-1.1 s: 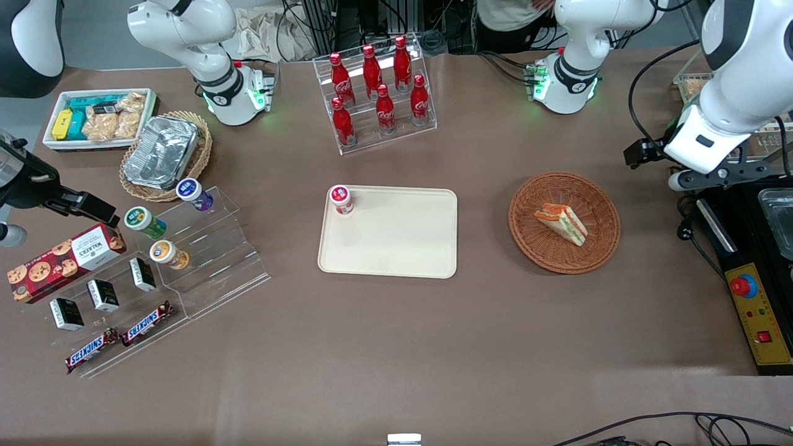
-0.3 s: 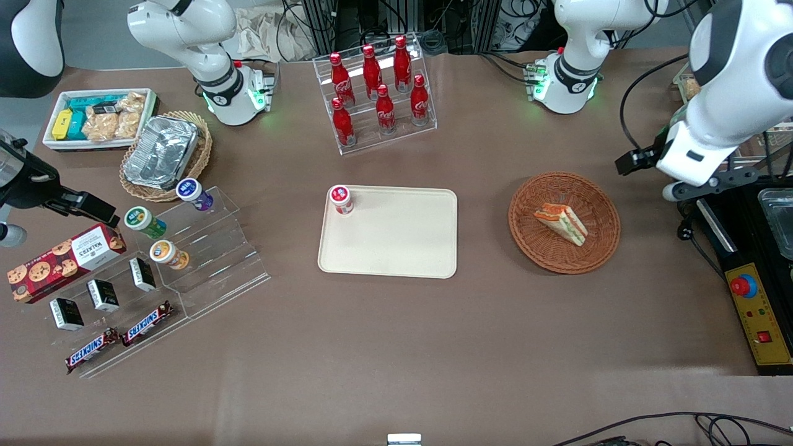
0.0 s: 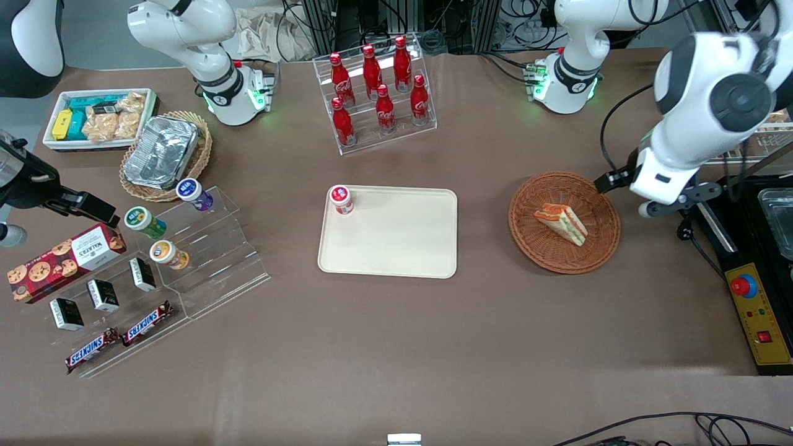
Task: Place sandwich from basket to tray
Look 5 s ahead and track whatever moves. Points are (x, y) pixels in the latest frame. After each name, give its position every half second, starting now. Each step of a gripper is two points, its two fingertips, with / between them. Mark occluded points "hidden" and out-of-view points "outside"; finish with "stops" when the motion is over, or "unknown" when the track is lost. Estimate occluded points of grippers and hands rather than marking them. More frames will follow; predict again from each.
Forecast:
wrapped triangular sandwich: (561, 223) (561, 223) (561, 223) (561, 223) (561, 223) (561, 223) (571, 219) (587, 212) (594, 206) (571, 200) (522, 194)
gripper: (604, 190)/(643, 176) (579, 211)/(608, 194) (567, 228)/(590, 207) (559, 232)/(579, 210) (558, 228)/(576, 208) (562, 224)/(570, 215) (565, 222)/(571, 215) (587, 212)/(592, 208) (596, 202)/(602, 199) (569, 196)/(576, 193) (518, 181)/(525, 179)

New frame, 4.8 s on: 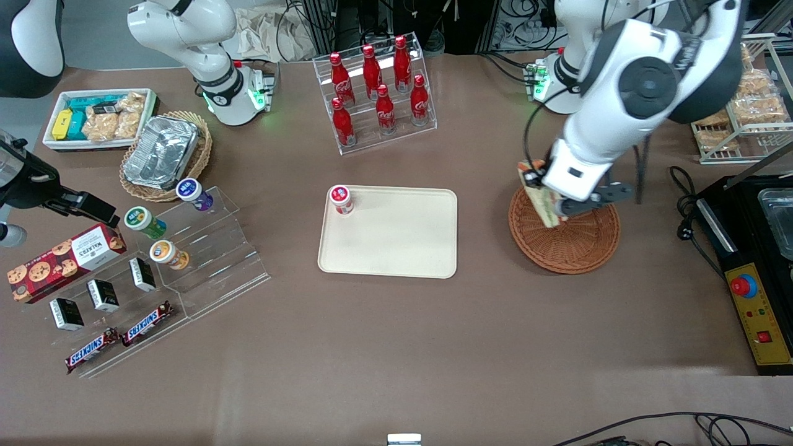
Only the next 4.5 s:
wrapped triangular sandwich: (541, 195) (488, 193) (455, 217) (436, 233) stops
gripper: (539, 187)/(546, 185) (481, 181)/(487, 180) (439, 212)/(444, 212) (433, 223)/(437, 224) (429, 223)/(445, 226) (448, 223)/(483, 227) (517, 227)/(558, 227) (575, 231)/(618, 225) (586, 233)/(630, 226) (629, 195)/(678, 194)

